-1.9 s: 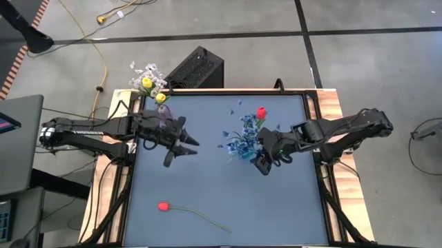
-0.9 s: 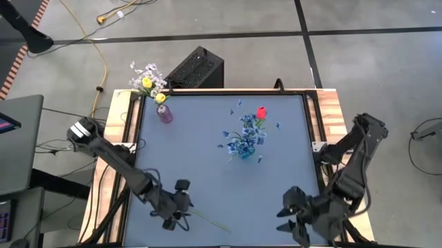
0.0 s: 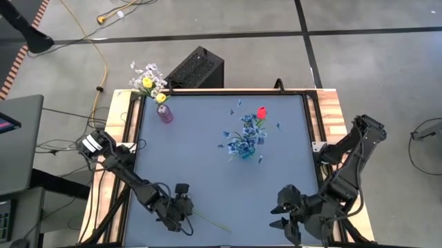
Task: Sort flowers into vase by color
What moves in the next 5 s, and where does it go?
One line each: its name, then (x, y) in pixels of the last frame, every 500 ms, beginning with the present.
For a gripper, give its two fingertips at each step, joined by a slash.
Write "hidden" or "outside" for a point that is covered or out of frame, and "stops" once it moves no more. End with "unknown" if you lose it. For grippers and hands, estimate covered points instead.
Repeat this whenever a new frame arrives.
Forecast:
red tulip with green stem: (193, 212) (191, 207) (190, 202) (189, 198) (190, 198) (190, 196) (191, 190) (192, 184) (188, 165) (187, 163) (186, 161)
robot's left gripper: (193, 205)/(192, 212) (188, 214)/(188, 215) (195, 198)/(195, 198) (192, 198)/(192, 198) (192, 198)/(192, 198) (192, 198)/(192, 198) (193, 198)/(192, 202) (186, 165)/(184, 170) (196, 171)/(194, 178) (185, 155)/(183, 162) (189, 161)/(187, 167)
robot's right gripper: (271, 227)/(273, 215) (259, 223)/(259, 210) (221, 204)/(221, 190) (210, 206)/(210, 193) (210, 203)/(211, 195) (212, 199)/(212, 198) (220, 210)/(220, 210) (222, 208)/(222, 207) (207, 175)/(207, 174) (207, 174)/(207, 173) (206, 170)/(206, 169)

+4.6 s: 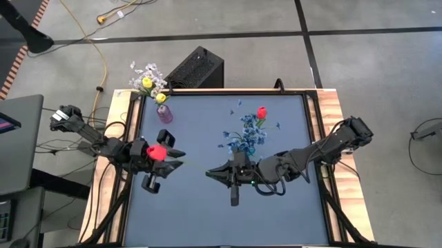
red tulip with green stem: (186, 163) (185, 161) (184, 158) (182, 156) (189, 133) (195, 110) (220, 113) (229, 118) (230, 122) stops
robot's left gripper: (185, 155)/(183, 162) (188, 161)/(187, 166) (189, 158)/(188, 162) (188, 158)/(188, 159) (189, 131)/(189, 131) (195, 107)/(195, 107) (221, 110)/(221, 110) (230, 113)/(230, 113) (229, 116)/(229, 116) stops
robot's right gripper: (206, 173)/(206, 172) (206, 170)/(206, 170) (206, 170)/(207, 169) (206, 179)/(207, 170) (237, 165)/(239, 153) (251, 141)/(257, 132) (262, 135)/(268, 127) (267, 133)/(272, 124) (266, 128)/(271, 120) stops

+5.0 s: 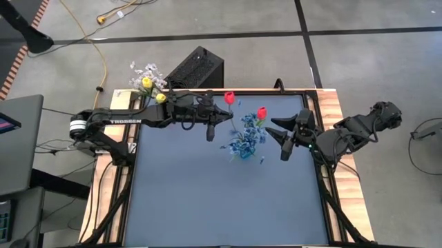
red tulip with green stem: (233, 122) (235, 129) (239, 135) (242, 140) stops
robot's left gripper: (232, 117)/(232, 117) (235, 123)/(235, 123) (241, 132)/(241, 132) (242, 138)/(242, 138) (242, 139)/(242, 139) (234, 135)/(234, 139) (220, 128)/(220, 132) (202, 126)/(201, 130) (181, 128)/(181, 128) (171, 129)/(171, 129) (175, 135)/(175, 135)
robot's right gripper: (265, 128)/(271, 120) (264, 131)/(270, 123) (264, 132)/(269, 124) (264, 133)/(269, 125) (264, 133)/(269, 125) (264, 133)/(269, 125) (256, 141)/(261, 132) (245, 165)/(245, 162) (249, 165)/(249, 165) (261, 164)/(261, 164) (263, 154)/(263, 154)

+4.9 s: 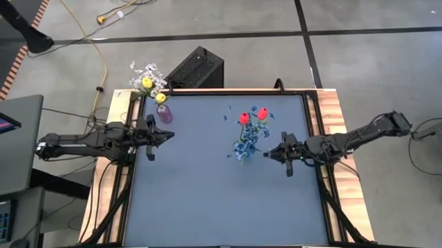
robot's left gripper: (174, 134)/(174, 134) (176, 138)/(176, 138) (177, 141)/(177, 141) (178, 141)/(178, 141) (177, 141)/(177, 141) (177, 138)/(177, 138) (177, 138)/(177, 138) (178, 149)/(178, 149) (178, 145)/(178, 145) stops
robot's right gripper: (263, 155)/(263, 155) (265, 145)/(265, 145) (268, 141)/(268, 141) (268, 130)/(268, 130) (271, 138)/(271, 138) (275, 137)/(275, 137) stops

